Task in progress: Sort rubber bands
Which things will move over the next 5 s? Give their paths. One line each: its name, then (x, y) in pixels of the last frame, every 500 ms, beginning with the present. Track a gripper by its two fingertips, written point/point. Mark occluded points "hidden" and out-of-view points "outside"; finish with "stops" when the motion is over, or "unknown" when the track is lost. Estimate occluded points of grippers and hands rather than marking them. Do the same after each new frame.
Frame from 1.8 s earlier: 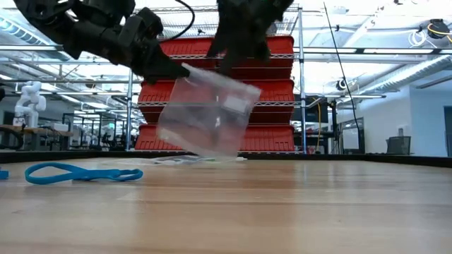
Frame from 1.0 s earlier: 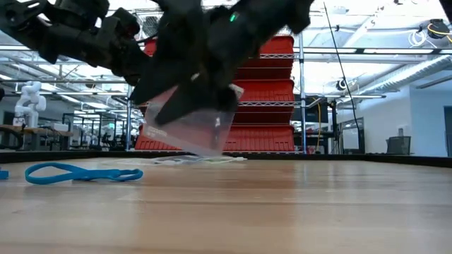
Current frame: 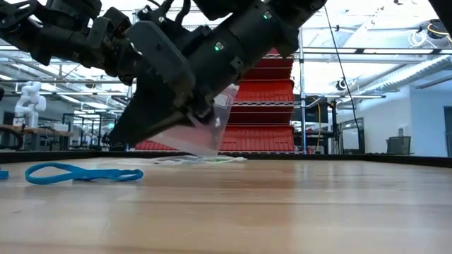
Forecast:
blue rubber band: (105, 174) (105, 174) (105, 174) (150, 148) (166, 162) (174, 166) (173, 156) (171, 156) (166, 170) stops
blue rubber band: (65, 174) (65, 174) (63, 171) (132, 138) (161, 159) (181, 172) (183, 166) (184, 164) (186, 173) stops
robot's right gripper: (115, 135)/(129, 139) (96, 152)/(110, 150) (91, 176)/(96, 173) (135, 126)/(136, 126) (184, 141)/(186, 142) (200, 172)/(202, 170) (201, 169)/(201, 168) (187, 136)/(190, 137) (171, 145)/(175, 144) (175, 160)/(175, 160) (184, 156)/(184, 156)

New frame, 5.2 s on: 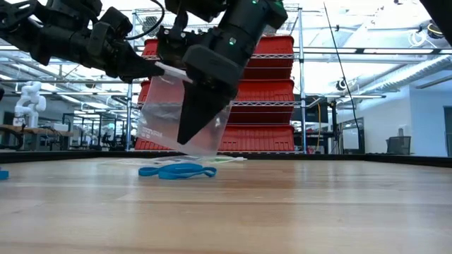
blue rubber band: (169, 170) (169, 170) (168, 158) (185, 88) (190, 77) (190, 83) (191, 90) (198, 81) (202, 81) stops
robot's right gripper: (181, 140)/(181, 140) (170, 157)/(173, 157) (171, 160)/(171, 160) (176, 66)/(176, 66) (198, 53)/(198, 53) (192, 77)/(192, 77) (193, 93)/(194, 93) (190, 57)/(196, 58) (227, 65)/(227, 65) (205, 74)/(205, 74) (220, 66)/(220, 66)

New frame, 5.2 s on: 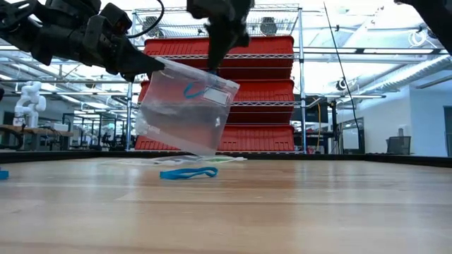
blue rubber band: (200, 85) (201, 85) (201, 91) (199, 99) (199, 102) (199, 102) (199, 103) (198, 104) (198, 105) (196, 107) (196, 111)
blue rubber band: (188, 174) (188, 174) (188, 174) (188, 174) (188, 174) (188, 174) (186, 173) (169, 134) (184, 74) (190, 75) (187, 89)
robot's right gripper: (209, 70)/(209, 70) (208, 54)/(208, 54) (219, 74)/(219, 74) (199, 69)/(199, 69) (224, 117)/(224, 117) (195, 158)/(197, 155) (190, 179)/(193, 173) (184, 146)/(184, 146) (184, 52)/(184, 52) (190, 81)/(190, 81) (183, 74)/(187, 72)

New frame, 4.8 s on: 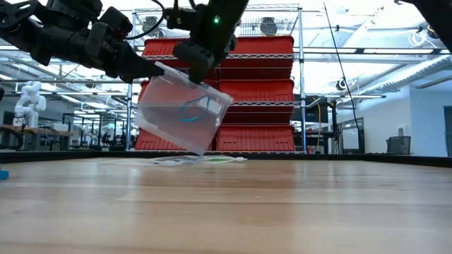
clear zip bag: (182, 109) (184, 111) (179, 106) (172, 92) (168, 94) (168, 96) (168, 96) (168, 99) (162, 102) (165, 101) (156, 85)
blue rubber band: (195, 109) (198, 114) (191, 102) (180, 91) (177, 102) (177, 106) (177, 108) (177, 112) (168, 121) (173, 118) (165, 104)
blue rubber band: (191, 86) (182, 94) (172, 85) (163, 82) (167, 90) (169, 94) (169, 95) (169, 101) (162, 119) (168, 120) (161, 108)
blue rubber band: (1, 174) (1, 174) (1, 174) (1, 174) (1, 174) hidden (61, 49) (162, 37) (166, 71) (169, 97) (160, 93)
robot's left gripper: (163, 73)/(163, 73) (163, 75)/(163, 75) (150, 69)/(150, 69) (136, 54)/(136, 54) (136, 58)/(136, 58) (136, 61)/(136, 61) (136, 62)/(136, 62) (136, 65)/(136, 65) (136, 65)/(136, 65) (136, 66)/(136, 66) (129, 54)/(129, 54)
robot's right gripper: (192, 85)/(193, 84) (183, 37)/(190, 39) (137, 25)/(146, 38) (14, 55)/(49, 75) outside/(10, 150) outside/(7, 167) (71, 45)/(71, 45) (167, 33)/(167, 33) (169, 67)/(170, 67) (185, 30)/(195, 37) (262, 41)/(264, 43)

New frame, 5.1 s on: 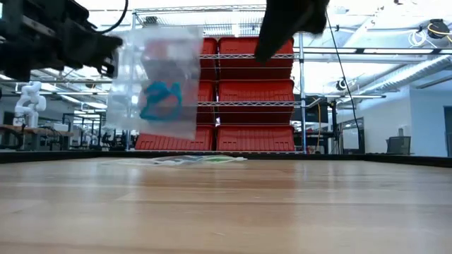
clear zip bag: (155, 82) (145, 110) (135, 138) (133, 164) (128, 162) (128, 150) (147, 117) (148, 113) (161, 114) (164, 112) (154, 106)
blue rubber band: (164, 102) (149, 128) (133, 155) (124, 167) (118, 166) (116, 152) (136, 117) (141, 116) (147, 123) (147, 124) (139, 118)
blue rubber band: (160, 106) (143, 131) (125, 156) (113, 168) (108, 167) (106, 153) (130, 114) (136, 110) (142, 118) (141, 122) (128, 119)
blue rubber band: (158, 92) (145, 121) (131, 149) (128, 166) (124, 164) (121, 150) (142, 114) (147, 114) (153, 119) (154, 120) (144, 117)
robot's left gripper: (123, 45)/(123, 45) (95, 59)/(95, 59) (130, 111)/(123, 103) (142, 106)/(138, 100) (135, 103)/(127, 94) (132, 89)/(121, 78) (149, 79)/(140, 69) (165, 81)/(163, 70) (168, 89)/(169, 85) (156, 85)/(156, 85) (138, 72)/(138, 72)
robot's right gripper: (257, 58)/(259, 61) (210, 98)/(214, 102) (216, 112)/(222, 115) (214, 156)/(211, 143) (191, 174)/(184, 158) (177, 141)/(177, 141) (181, 78)/(181, 78) (180, 75)/(180, 75) (176, 70)/(176, 70) (185, 56)/(187, 56) (234, 83)/(234, 85)

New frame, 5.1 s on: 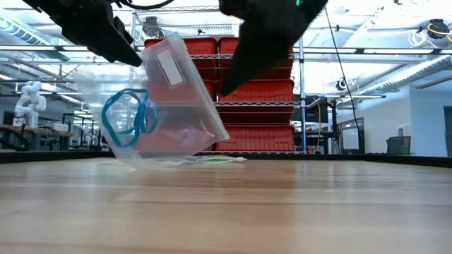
clear zip bag: (153, 104) (158, 103) (166, 103) (168, 100) (179, 86) (188, 75) (187, 78) (186, 81) (184, 84) (180, 85) (175, 86)
blue rubber band: (137, 116) (144, 111) (151, 110) (155, 110) (165, 102) (173, 96) (171, 97) (168, 97) (164, 97) (158, 97) (153, 97)
blue rubber band: (125, 118) (133, 110) (140, 110) (144, 110) (156, 101) (164, 95) (161, 95) (157, 95) (153, 95) (148, 96) (142, 96)
blue rubber band: (142, 116) (150, 112) (158, 110) (160, 109) (170, 98) (177, 89) (175, 89) (173, 88) (170, 89) (164, 90) (159, 92)
robot's left gripper: (139, 66)/(139, 66) (147, 57)/(147, 57) (150, 59)/(150, 59) (150, 59)/(150, 59) (154, 52)/(154, 52) (154, 44)/(148, 37) (173, 23)/(168, 10) (175, 18)/(175, 17) stops
robot's right gripper: (220, 91)/(221, 92) (189, 66)/(200, 69) (182, 55)/(194, 62) (185, 71)/(199, 76) (201, 66)/(204, 66) (200, 28)/(200, 28) (199, 33)/(199, 33) (198, 39)/(198, 39) (195, 6)/(201, 11) (187, 11)/(189, 14) (189, 11)/(190, 11)

